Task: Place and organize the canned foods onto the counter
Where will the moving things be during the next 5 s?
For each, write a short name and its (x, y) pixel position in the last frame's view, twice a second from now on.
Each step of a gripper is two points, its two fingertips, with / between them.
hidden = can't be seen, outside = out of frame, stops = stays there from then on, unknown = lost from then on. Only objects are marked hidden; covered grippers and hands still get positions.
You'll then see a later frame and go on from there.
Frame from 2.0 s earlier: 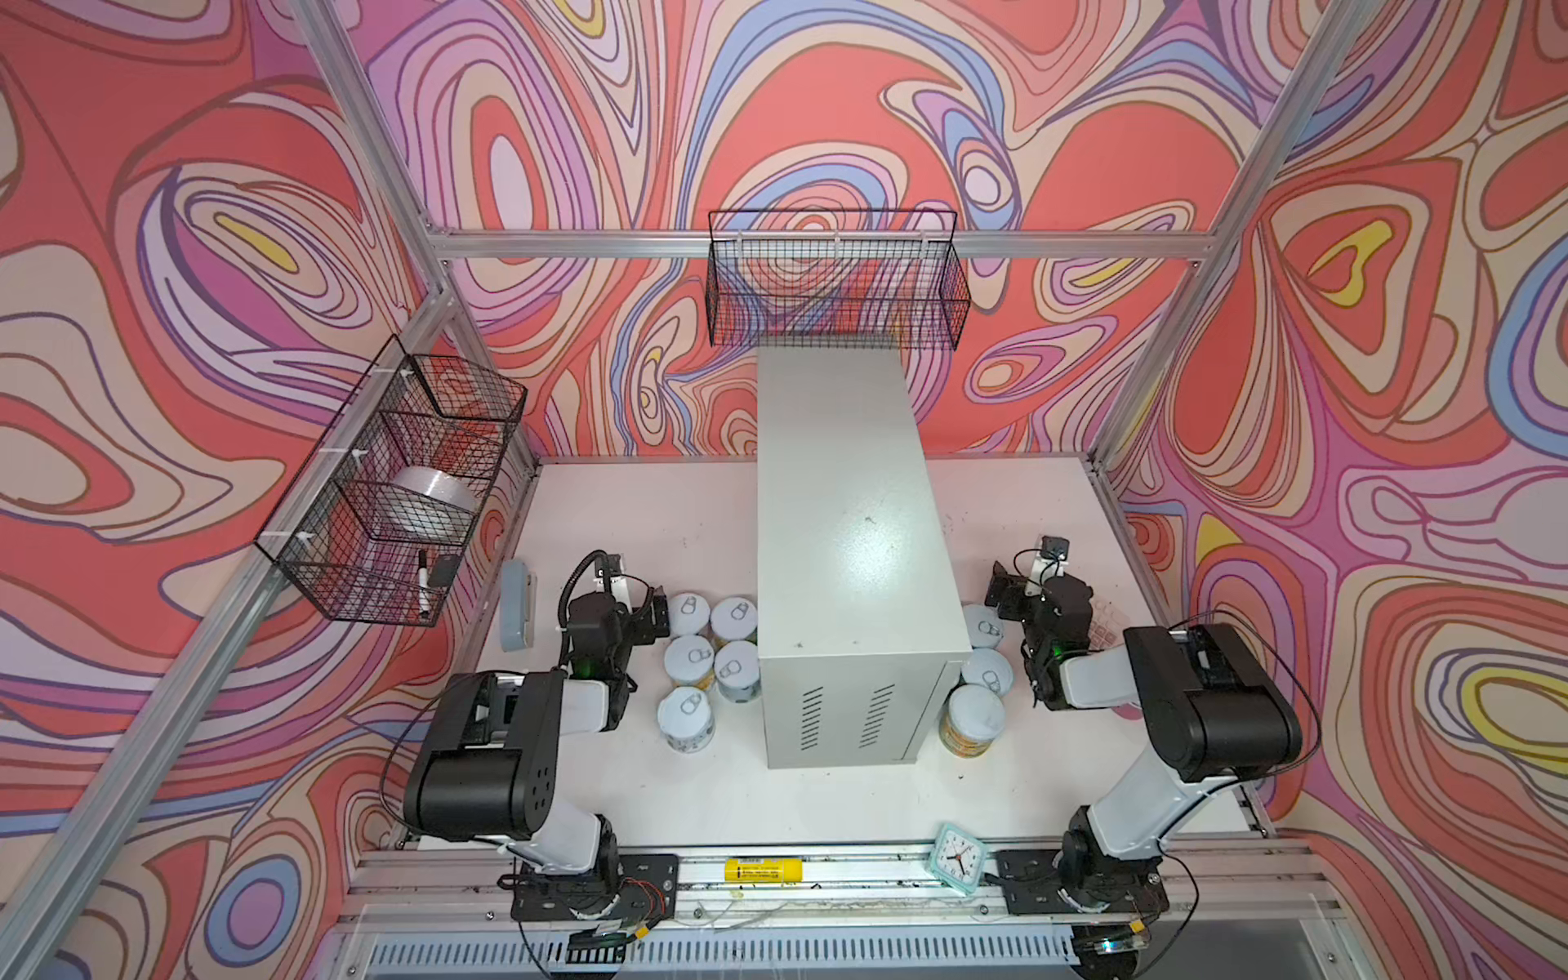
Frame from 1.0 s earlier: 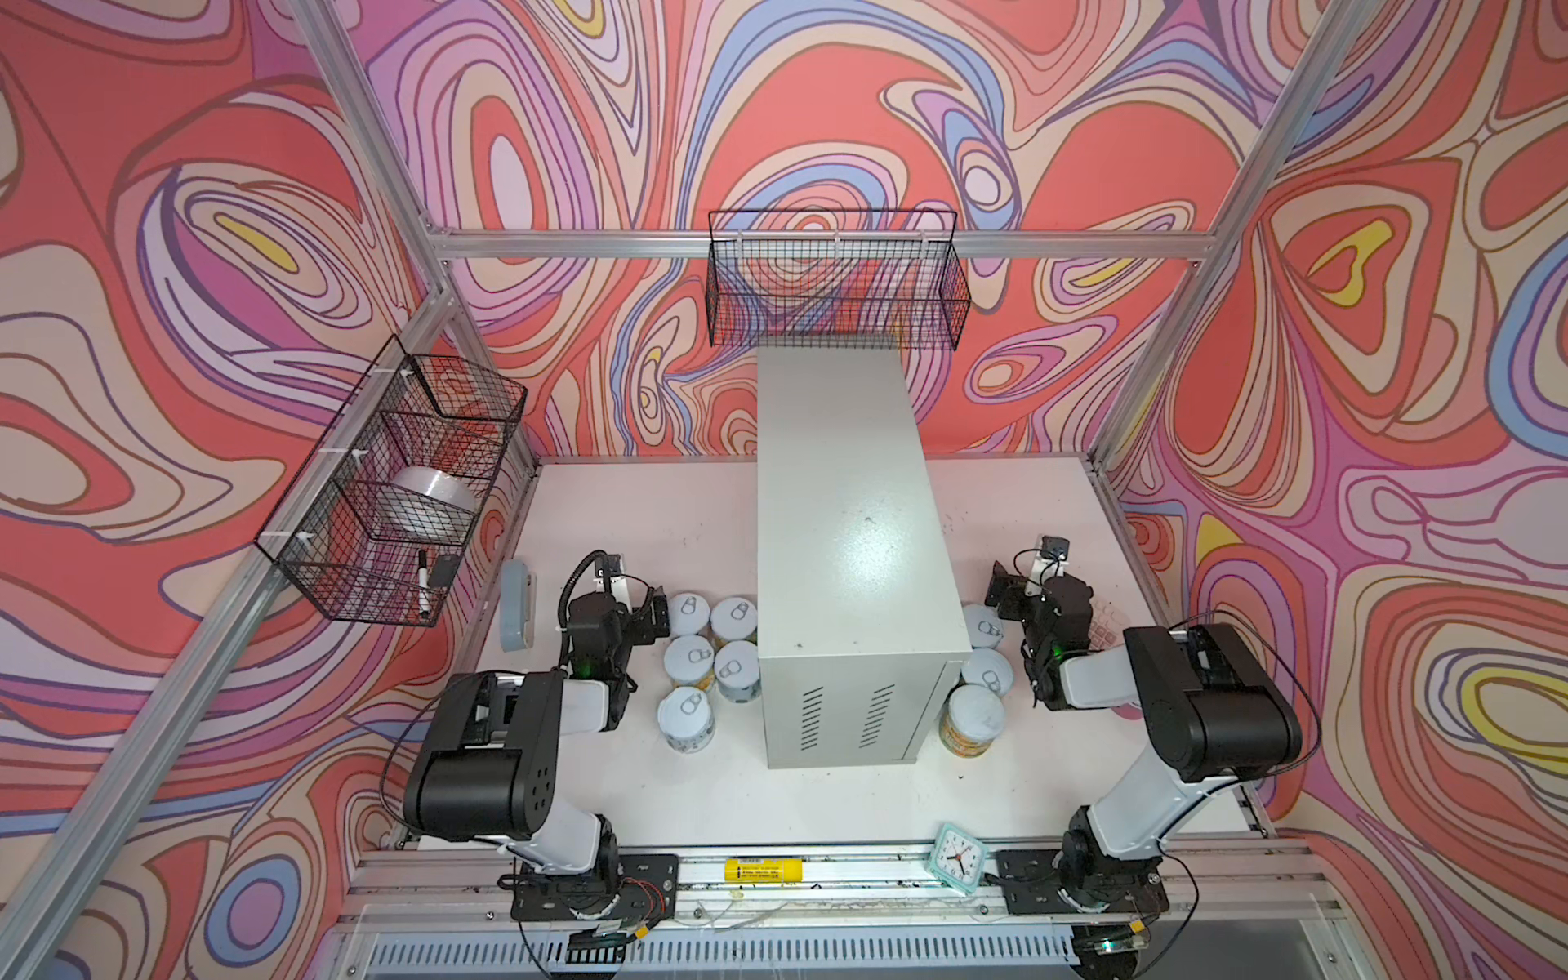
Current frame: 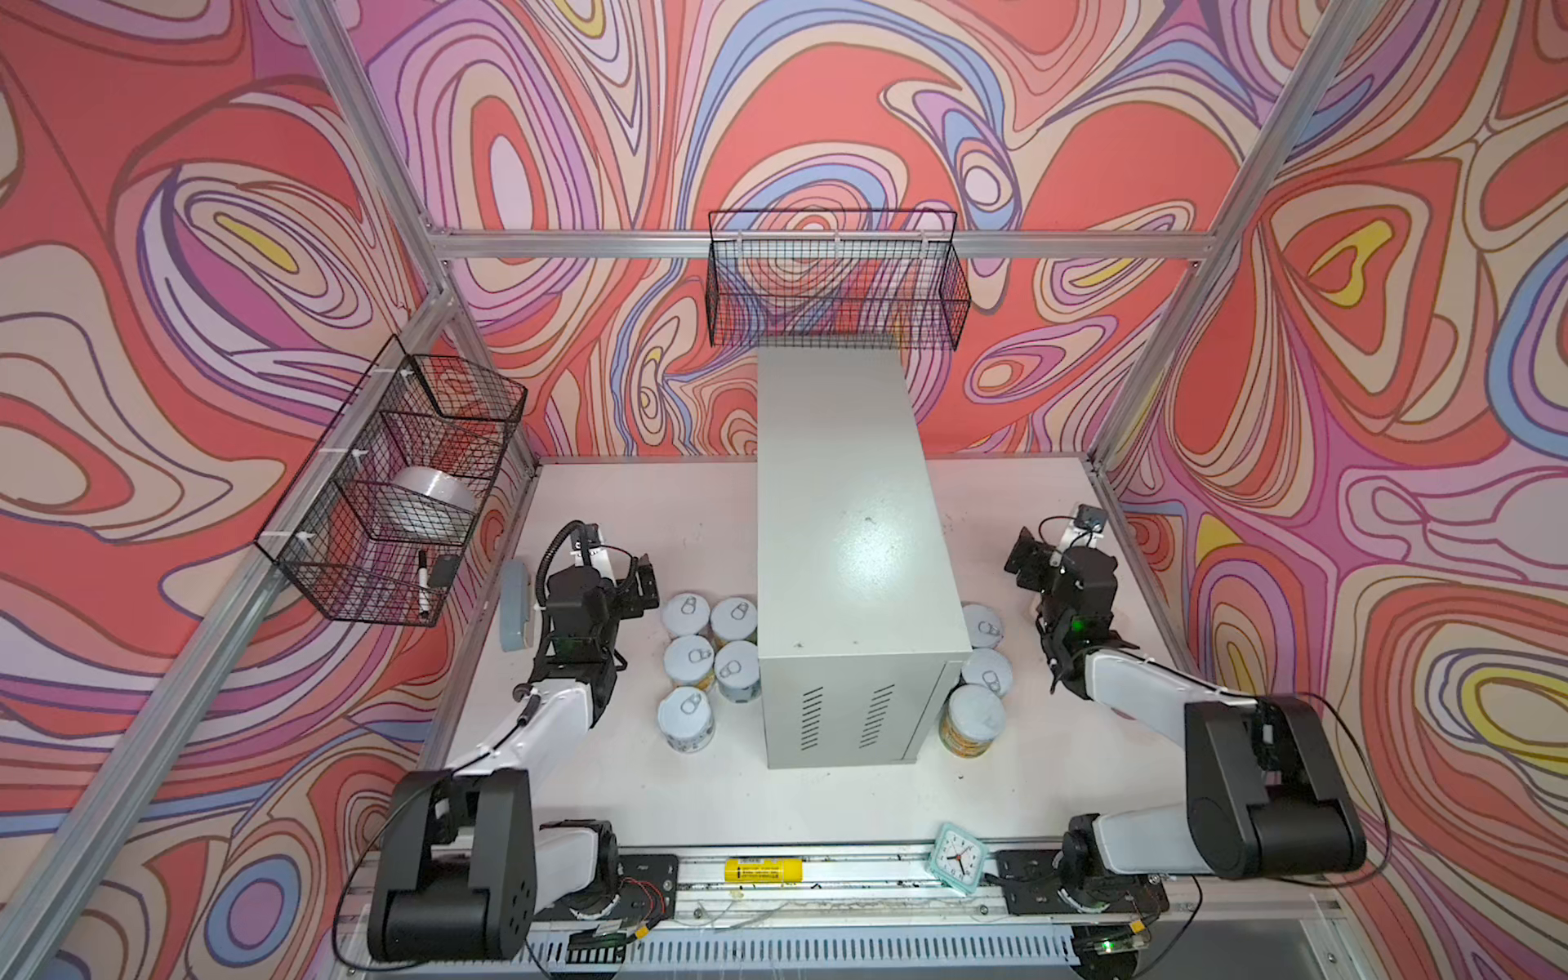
orange-yellow can with white lid: (970, 720) (970, 720) (970, 720) (970, 720) (970, 720) (970, 720) (970, 720) (973, 723) (973, 723) (985, 701) (1012, 636)
robot's left gripper: (584, 566)/(646, 560) (580, 581)/(641, 557) (626, 653)/(690, 636) (639, 651)/(702, 637) (663, 636)/(723, 624) (673, 620)/(732, 609) (682, 618)/(739, 608) (684, 618)/(740, 610) (686, 620)/(741, 611) (691, 603)/(746, 596) (685, 601)/(742, 595)
robot's right gripper: (1022, 532)/(1080, 547) (1028, 511)/(1082, 538) (1025, 569)/(1081, 597) (984, 660)/(1045, 681) (969, 694)/(1030, 716) (946, 710)/(1008, 722) (944, 710)/(1001, 725) (948, 710)/(1000, 724) (952, 710)/(999, 723) (965, 684)/(1015, 699) (996, 618)/(1052, 632)

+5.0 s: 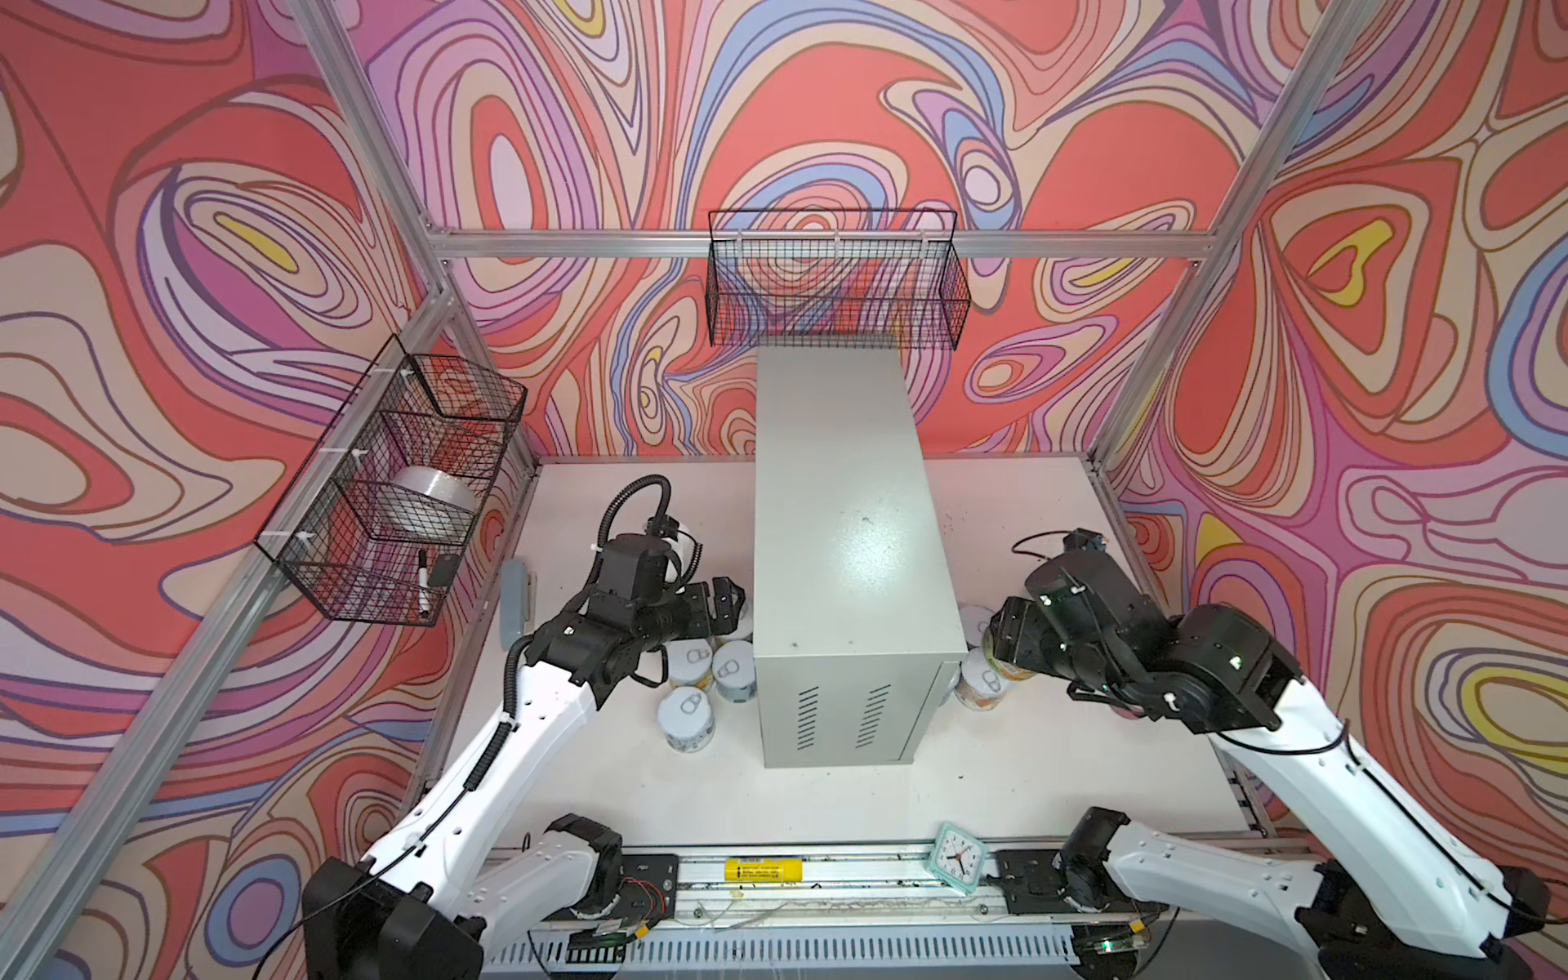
orange-yellow can with white lid: (1014, 644) (980, 519) (916, 501) (906, 496) (902, 492) (902, 492) (902, 492) (891, 477) (864, 431) (847, 387) (821, 367)
robot's left gripper: (685, 602)/(742, 596) (673, 588)/(735, 584) (671, 563)/(735, 562) stops
robot's right gripper: (995, 623)/(1050, 637) (960, 504)/(1020, 510) (891, 485)/(948, 483) (872, 481)/(929, 477) (852, 456)/(920, 452) (921, 450)/(968, 447) (908, 522)/(958, 514) (886, 498)/(929, 493) (857, 450)/(894, 446) (835, 406)/(868, 405) (812, 385)/(843, 383)

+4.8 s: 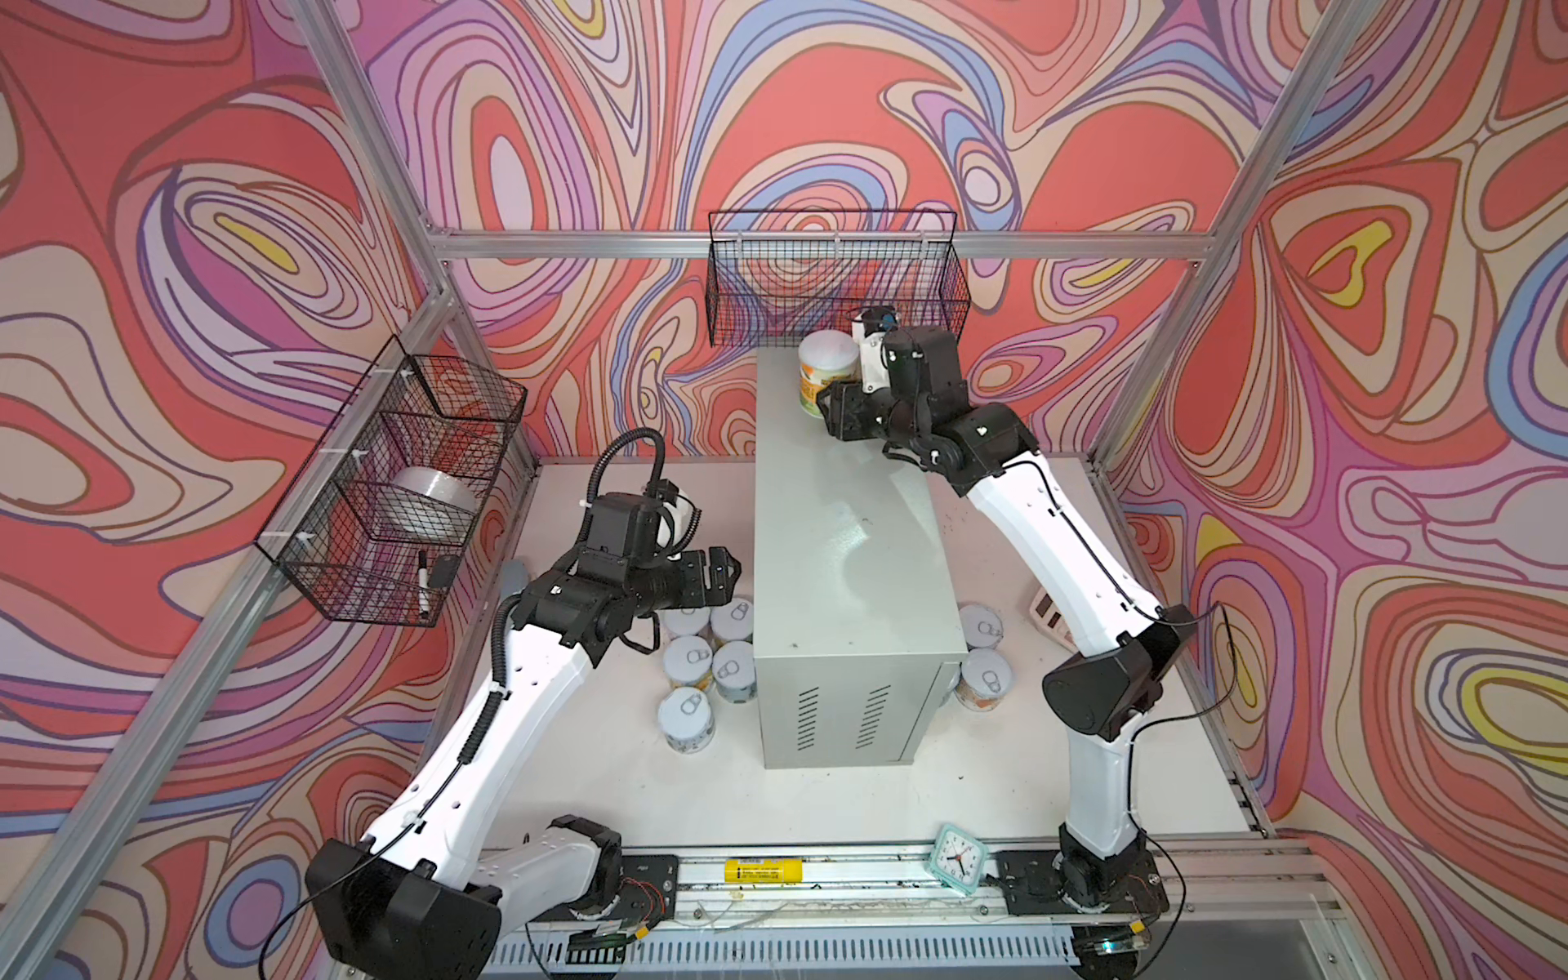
orange-yellow can with white lid: (828, 372) (806, 355) stops
robot's left gripper: (681, 571)/(738, 569) (679, 571)/(736, 569) (682, 574)/(738, 571) (671, 570)/(734, 566) (647, 578)/(713, 572) (655, 608)/(717, 600) (674, 613)/(734, 607) (644, 674)/(709, 661) (649, 714)/(713, 699) (657, 722)/(715, 706) (662, 723)/(710, 710)
robot's right gripper: (819, 396)/(851, 394) (802, 377)/(828, 376) (802, 372)/(823, 372) (803, 370)/(835, 372) (918, 366)/(984, 373) (975, 566)/(1041, 576) (974, 682)/(1035, 705) (964, 655)/(1022, 681) stops

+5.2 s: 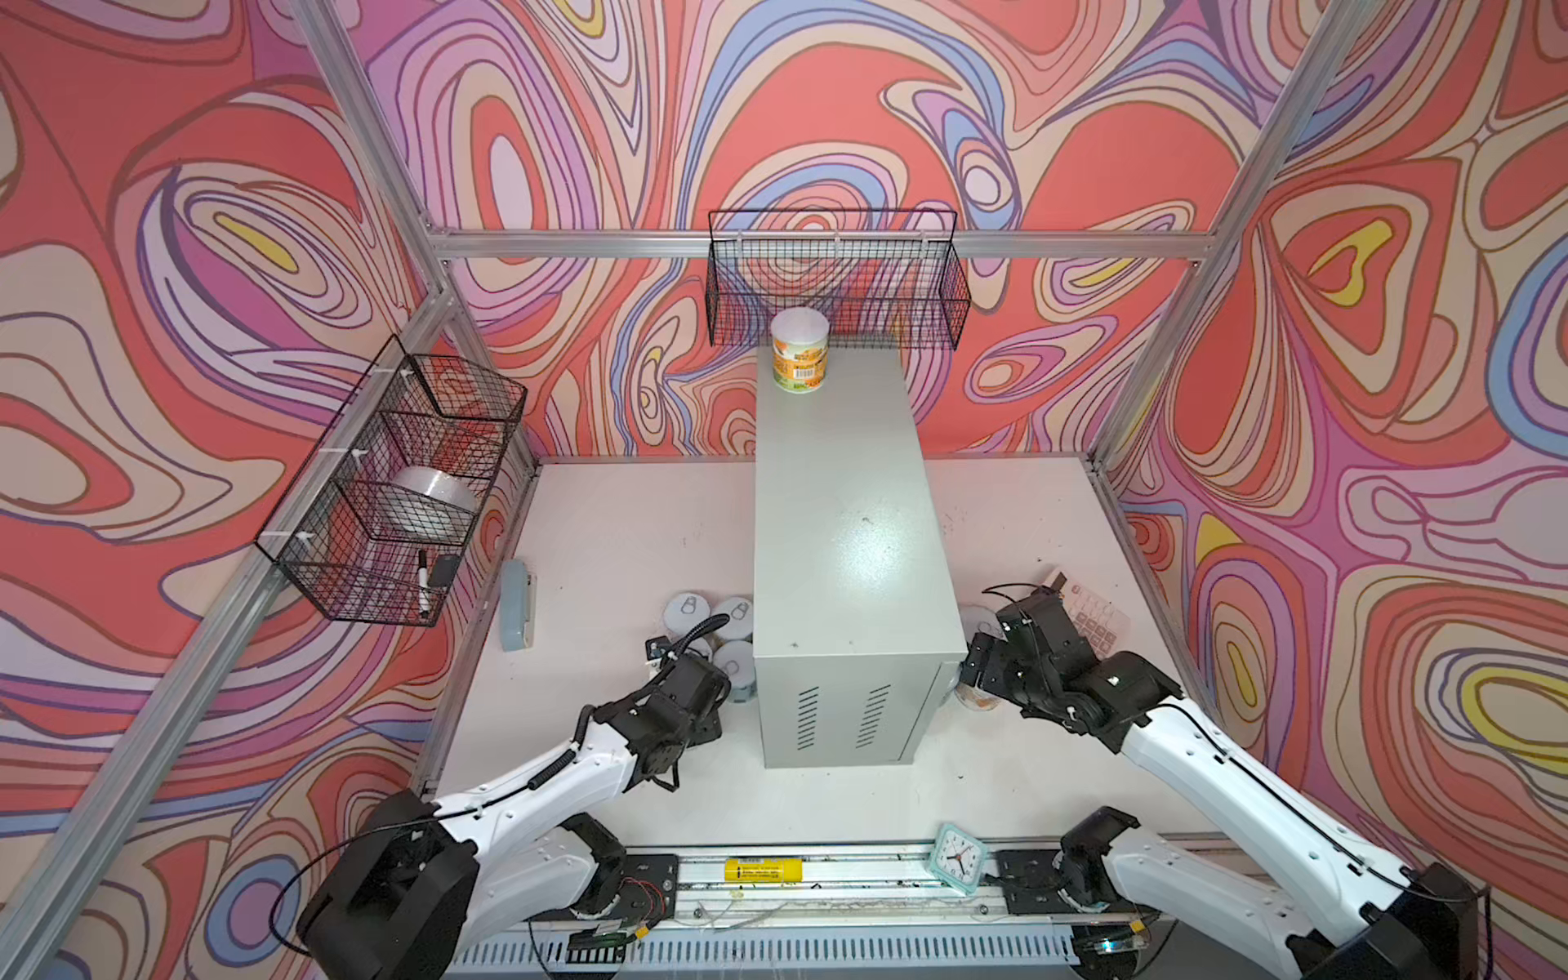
white-labelled pull-tab can: hidden hidden hidden hidden hidden (833, 502) (835, 499) (835, 497) (835, 497) (824, 465) (846, 424)
robot's left gripper: (664, 719)/(706, 708) (658, 677)/(706, 667) (645, 574)/(704, 575) (699, 499)/(759, 513) (773, 489)/(828, 508) (818, 484)/(871, 503) (824, 445)/(898, 472) (699, 438)/(779, 449) (645, 526)/(716, 521) (668, 523)/(734, 518) (673, 519)/(737, 513)
robot's right gripper: (965, 658)/(1023, 681) (964, 640)/(1022, 662) (983, 609)/(1043, 631) (1001, 583)/(1063, 603) (1018, 536)/(1084, 553) (1004, 534)/(1067, 550) (980, 519)/(1033, 531) (894, 516)/(948, 502) (820, 513)/(873, 492) (813, 480)/(855, 466) (833, 437)/(878, 429)

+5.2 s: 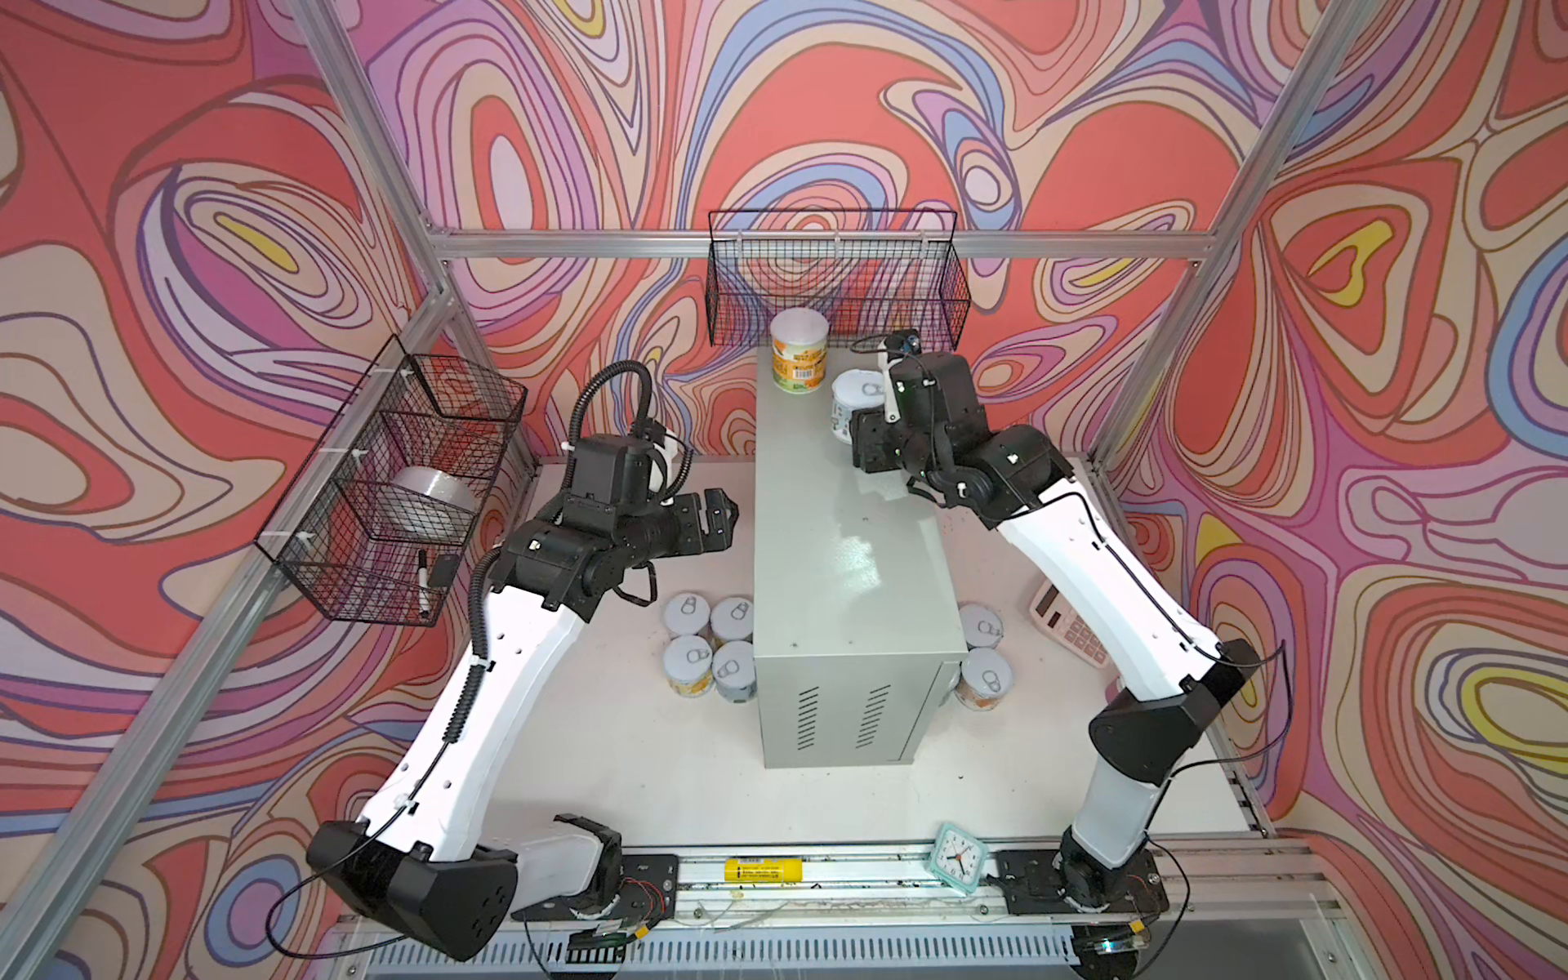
white-labelled pull-tab can: (860, 407) (865, 385) (865, 364) stops
robot's left gripper: (672, 518)/(735, 511) (676, 520)/(737, 513) (681, 519)/(740, 512) (682, 517)/(740, 510) (678, 533)/(741, 527) (656, 561)/(721, 553) (647, 609)/(711, 598) (642, 642)/(703, 631) (647, 648)/(703, 636) stops
robot's right gripper: (852, 425)/(896, 420) (861, 397)/(902, 396) (855, 369)/(891, 369) (853, 362)/(887, 364) (851, 362)/(887, 364) (938, 350)/(990, 355) (988, 456)/(1056, 468) (996, 606)/(1060, 624) (983, 660)/(1043, 687) (967, 650)/(1023, 680) (965, 654)/(1018, 684)

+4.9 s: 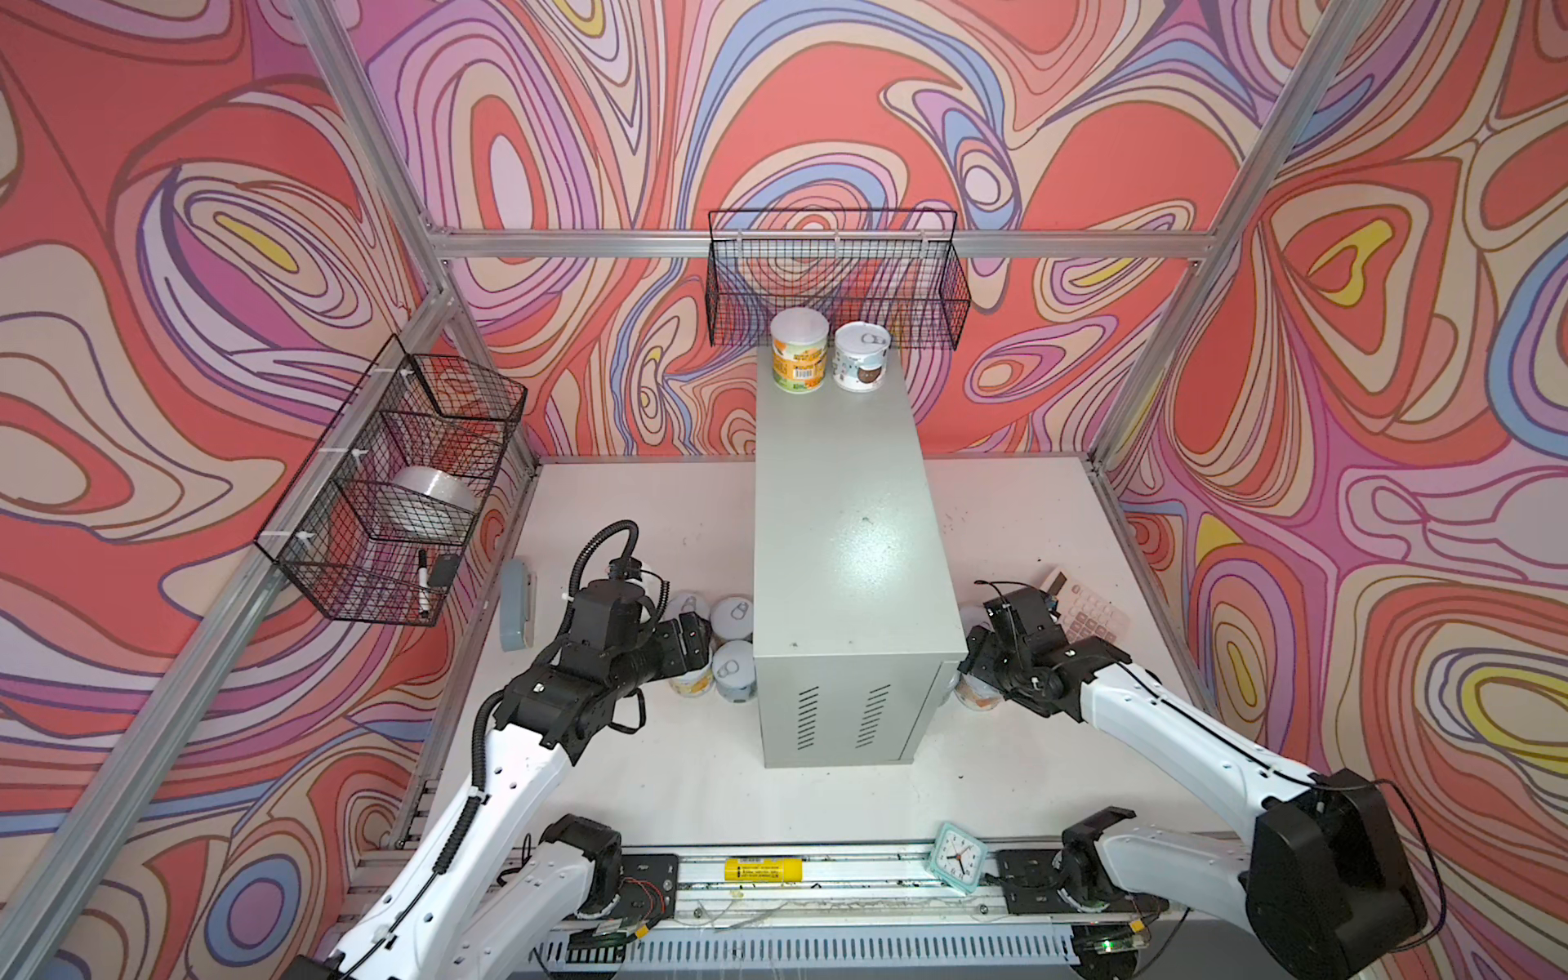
peach-and-white pull-tab can: (985, 679) (988, 685) (998, 691) (1000, 690) (1001, 686) (1008, 676) hidden hidden hidden hidden (882, 485)
robot's right gripper: (965, 654)/(1019, 684) (971, 661)/(1021, 690) (982, 667)/(1036, 695) (978, 681)/(1027, 705) (977, 687)/(1024, 708) (982, 690)/(1028, 709) (1003, 564)/(1056, 577) (925, 473)/(981, 471) (864, 482)/(918, 473) (855, 486)/(909, 475) (834, 473)/(901, 460)

